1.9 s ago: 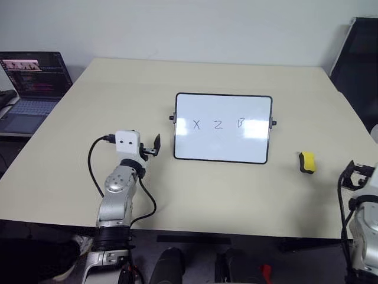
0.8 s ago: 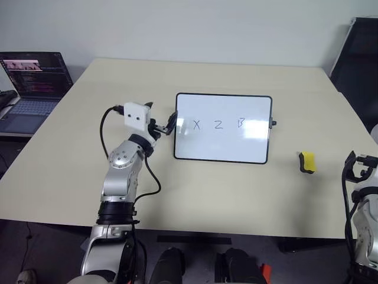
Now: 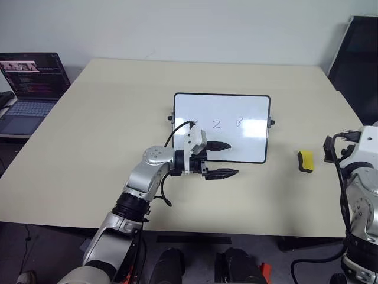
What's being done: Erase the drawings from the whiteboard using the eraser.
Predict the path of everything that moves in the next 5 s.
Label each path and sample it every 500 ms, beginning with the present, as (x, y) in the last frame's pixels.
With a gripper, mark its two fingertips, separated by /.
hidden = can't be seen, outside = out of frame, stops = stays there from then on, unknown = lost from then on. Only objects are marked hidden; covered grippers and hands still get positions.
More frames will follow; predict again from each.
yellow and black eraser: (306, 162) (306, 162) (306, 162) (308, 161) (310, 160) (305, 131) (290, 112) (275, 111) (264, 112) (254, 112) (237, 106)
left gripper: (231, 146)/(239, 172) (230, 149)/(238, 175) (229, 147)/(237, 173) (228, 145)/(237, 171) (227, 142)/(236, 168) (221, 136)/(232, 159) (204, 131)/(220, 149) (200, 129)/(218, 146) (201, 130)/(219, 148) (194, 130)/(214, 147) (176, 132)/(197, 145)
right gripper: (325, 148)/(348, 148) (299, 151)/(323, 149) (298, 156)/(321, 152) (300, 156)/(318, 153) (303, 157)/(315, 154) (297, 129)/(310, 126) (281, 112)/(295, 107) (266, 111)/(280, 105) (255, 113)/(269, 107) (245, 112)/(259, 106) (229, 107)/(242, 100)

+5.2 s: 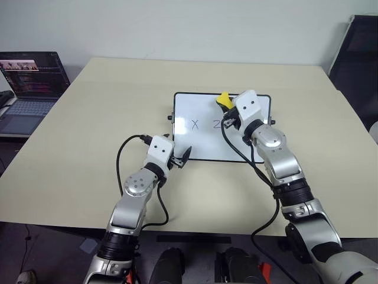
yellow and black eraser: (228, 104) (209, 114) (204, 110) (199, 114) (197, 120) (196, 127) (198, 131) (199, 127) (198, 122) (198, 130) (202, 135)
left gripper: (169, 134)/(191, 146) (167, 137)/(189, 149) (168, 136)/(190, 148) (165, 137)/(188, 149) (164, 137)/(187, 149) (162, 138)/(186, 149) (159, 137)/(183, 148) stops
right gripper: (220, 105)/(233, 98) (201, 115)/(213, 107) (196, 112)/(208, 104) (192, 116)/(204, 108) (191, 123)/(202, 114) (190, 131)/(201, 121) (192, 134)/(203, 125) (193, 131)/(204, 122) (193, 125)/(203, 116) (192, 133)/(203, 124) (196, 137)/(207, 129)

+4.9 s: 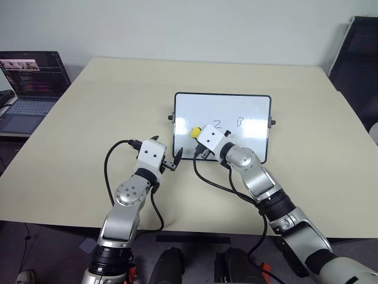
yellow and black eraser: (200, 136) (222, 133) (239, 137) (241, 136) (235, 125) (227, 116) (219, 109) (214, 127) (217, 126) (222, 114) (221, 122)
left gripper: (159, 135)/(182, 147) (161, 136)/(184, 148) (162, 136)/(185, 148) (163, 135)/(187, 148) (169, 135)/(191, 149) (176, 137)/(198, 151) (184, 138)/(205, 153) stops
right gripper: (195, 139)/(206, 130) (213, 134)/(225, 127) (231, 137)/(242, 130) (234, 136)/(244, 129) (227, 125)/(238, 118) (219, 117)/(229, 109) (211, 111)/(221, 102) (208, 128)/(218, 120) (211, 128)/(220, 120) (216, 116)/(226, 108) (216, 125)/(226, 116)

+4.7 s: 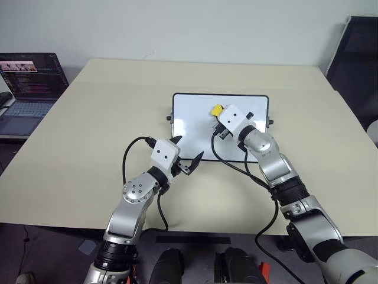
yellow and black eraser: (221, 114) (221, 126) (226, 125) (226, 129) (226, 134) (226, 138) (225, 136) (215, 126) (218, 128) (243, 135) (262, 140)
right gripper: (216, 117)/(226, 108) (216, 129)/(226, 120) (221, 128)/(231, 120) (221, 132)/(231, 124) (220, 137)/(231, 128) (221, 141)/(231, 132) (220, 139)/(230, 131) (210, 129)/(221, 121) (212, 130)/(223, 122) (234, 136)/(247, 129) (253, 140)/(266, 134)

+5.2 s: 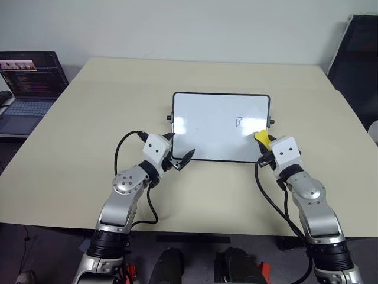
yellow and black eraser: (265, 141) (259, 126) (252, 110) (246, 109) (241, 132) (243, 116) (246, 110) (243, 130) (243, 130) (245, 123) (241, 127)
left gripper: (175, 133)/(196, 149) (189, 132)/(208, 149) (203, 132)/(221, 149) (208, 131)/(226, 148) (205, 128)/(222, 145) (204, 126)/(222, 143) stops
right gripper: (257, 141)/(270, 135) (251, 126)/(263, 119) (245, 111)/(257, 103) (239, 110)/(251, 102) (234, 133)/(246, 126) (237, 118)/(248, 110) (240, 112)/(251, 104) (237, 133)/(249, 124) (237, 133)/(248, 124) (239, 126)/(250, 117) (236, 130)/(246, 122)

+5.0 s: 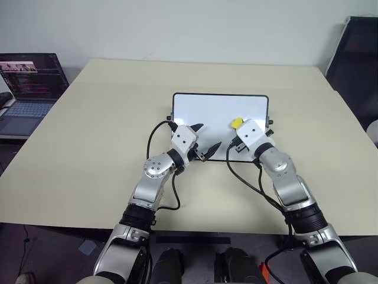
yellow and black eraser: (241, 127) (242, 130) (257, 134) (276, 137) (302, 146) (305, 156) (304, 157) (304, 157) stops
left gripper: (204, 124)/(221, 141) (203, 124)/(220, 141) (204, 126)/(222, 143) (220, 132)/(236, 152) (244, 143)/(256, 169) (247, 148)/(258, 175) (245, 149)/(256, 175) stops
right gripper: (236, 130)/(246, 122) (236, 133)/(247, 125) (250, 137)/(262, 129) (268, 138)/(282, 133) (295, 146)/(308, 143) (297, 155)/(311, 153) (297, 155)/(310, 153) (296, 153)/(309, 151) (293, 152)/(310, 150) (290, 153)/(313, 148) (288, 154)/(315, 148)

